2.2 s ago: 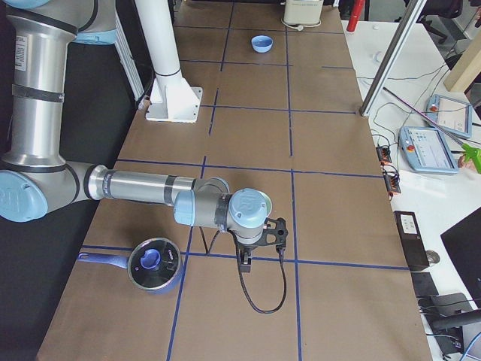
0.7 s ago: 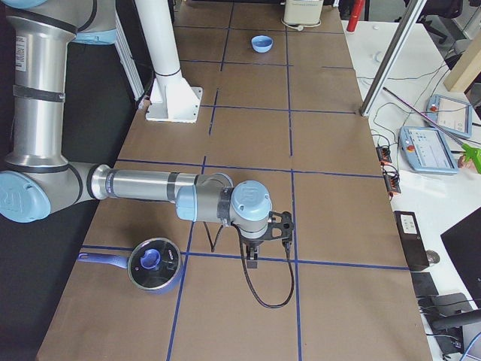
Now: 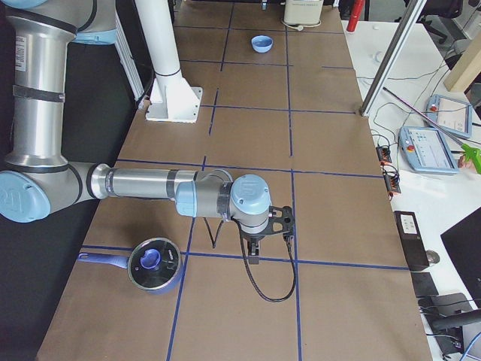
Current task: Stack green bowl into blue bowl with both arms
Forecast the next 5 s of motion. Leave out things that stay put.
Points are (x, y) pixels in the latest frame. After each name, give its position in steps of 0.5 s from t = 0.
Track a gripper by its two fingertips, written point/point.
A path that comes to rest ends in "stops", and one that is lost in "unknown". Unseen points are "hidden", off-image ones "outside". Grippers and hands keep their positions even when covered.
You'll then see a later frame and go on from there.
blue bowl: (262, 44) (262, 44) (261, 44) (261, 44) (261, 45) (267, 51) (269, 65) (262, 89) (259, 99) stops
robot's left gripper: (262, 11)/(262, 15) (258, 23)/(259, 28) (256, 37)/(257, 42) (256, 42)/(258, 47) (257, 46)/(257, 47) (261, 48)/(261, 48) (263, 68)/(264, 68) (254, 91)/(255, 91) (252, 99)/(252, 99) (252, 96)/(255, 100) (258, 82)/(262, 89)
robot's right gripper: (255, 229)/(255, 257) (255, 228)/(255, 256) (255, 228)/(255, 256) (255, 228)/(255, 256) (256, 227)/(256, 255) (257, 223)/(257, 251) (258, 217)/(260, 244) (257, 217)/(258, 245) (257, 217)/(258, 244) (257, 216)/(258, 244) (258, 212)/(258, 239)

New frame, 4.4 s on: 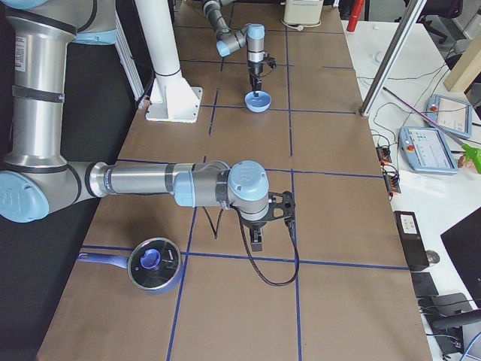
green bowl: hidden hidden hidden (255, 206) (255, 206) (255, 205) (256, 203) (267, 168) (281, 124) (279, 97) (265, 83)
robot's left gripper: (252, 97)/(254, 100) (256, 88)/(261, 94) (258, 63)/(261, 70) (259, 41)/(261, 48) (259, 37)/(261, 44) (259, 36)/(261, 44) (259, 36)/(261, 44) (259, 37)/(260, 45) (261, 33)/(263, 42) (267, 26)/(268, 35) (273, 17)/(273, 26)
robot's right gripper: (257, 216)/(258, 244) (257, 215)/(258, 242) (257, 207)/(256, 232) (255, 206)/(253, 230) (254, 208)/(251, 229) (252, 213)/(249, 232) (253, 218)/(253, 221) (266, 190)/(266, 191) (281, 143)/(280, 144) (274, 106)/(274, 107) (262, 98)/(261, 99)

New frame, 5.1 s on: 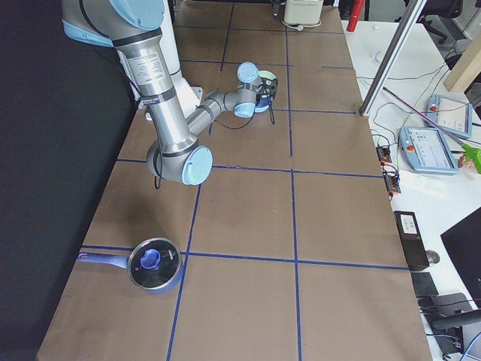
green bowl: (263, 81) (261, 89) (259, 96) hidden hidden hidden (259, 99) stops
robot's left gripper: (274, 16)/(273, 25) (275, 14)/(274, 22) (276, 12)/(275, 21) (276, 11)/(276, 20) (279, 4)/(277, 11) outside/(273, 3) outside/(270, 4) outside/(267, 5) stops
robot's right gripper: (261, 98)/(260, 99) (258, 101)/(258, 101) (261, 97)/(259, 106) (271, 96)/(266, 112) (276, 108)/(274, 123) (284, 134)/(287, 150) (285, 178)/(291, 200) (275, 208)/(278, 233) (268, 227)/(269, 253) (259, 242)/(259, 270) (260, 242)/(261, 270)

